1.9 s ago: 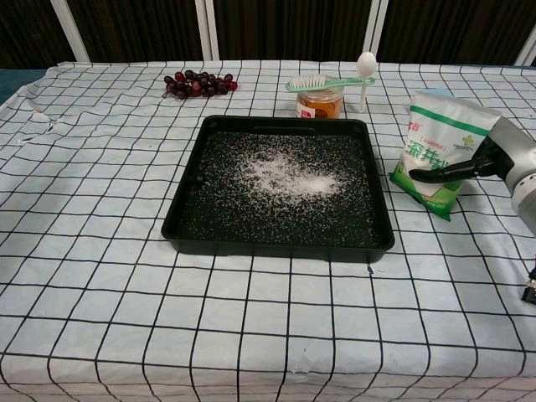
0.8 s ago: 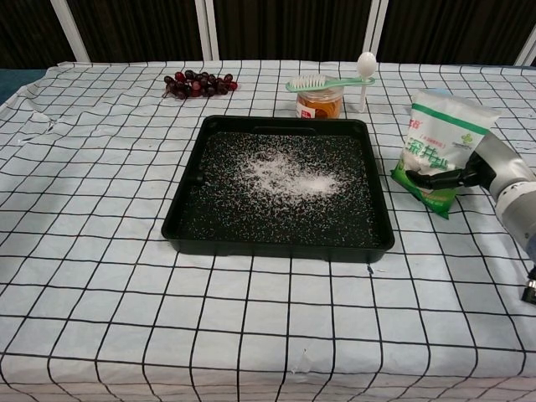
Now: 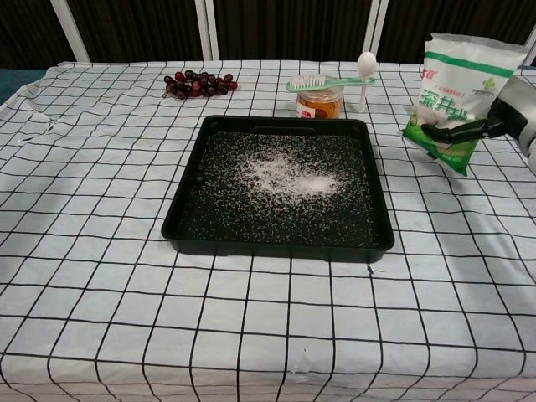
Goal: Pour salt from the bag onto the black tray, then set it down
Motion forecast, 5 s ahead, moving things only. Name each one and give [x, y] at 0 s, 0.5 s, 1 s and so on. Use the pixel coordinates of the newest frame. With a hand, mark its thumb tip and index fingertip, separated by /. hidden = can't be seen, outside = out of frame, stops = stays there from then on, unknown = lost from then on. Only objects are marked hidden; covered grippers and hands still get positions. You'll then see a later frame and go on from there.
white and green salt bag: [459, 100] [433, 94] [397, 112] [379, 107] [383, 108] [388, 110] [393, 112] [396, 112] [402, 107] [401, 103] [398, 103]
five-fingered robot hand: [422, 127]/[444, 97] [417, 135]/[416, 94] [399, 154]/[383, 111] [390, 146]/[368, 108] [397, 142]/[371, 107] [403, 141]/[375, 107] [408, 138]/[378, 107] [411, 136]/[380, 107] [416, 128]/[384, 102] [414, 122]/[380, 98] [411, 121]/[376, 98]

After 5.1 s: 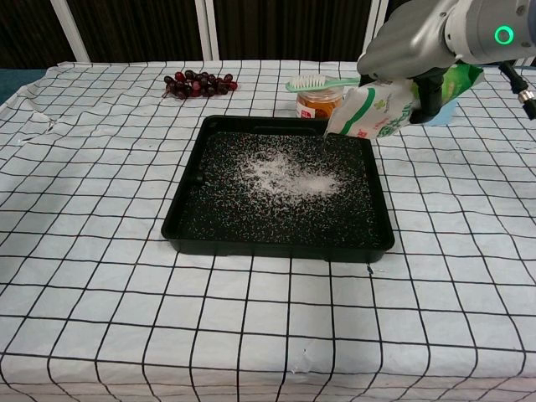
white and green salt bag: [397, 103] [394, 106] [371, 101] [370, 75] [423, 89] [431, 117] [417, 135] [411, 149] [415, 153] [408, 157] [408, 157]
five-fingered robot hand: [410, 121]/[375, 98] [407, 123]/[373, 100] [379, 131]/[356, 96] [359, 115]/[357, 73] [396, 118]/[409, 82] [402, 139]/[417, 107] [389, 155]/[406, 123] [383, 166]/[401, 131] [393, 173]/[408, 124] [403, 185]/[427, 115] [451, 178]/[446, 115]

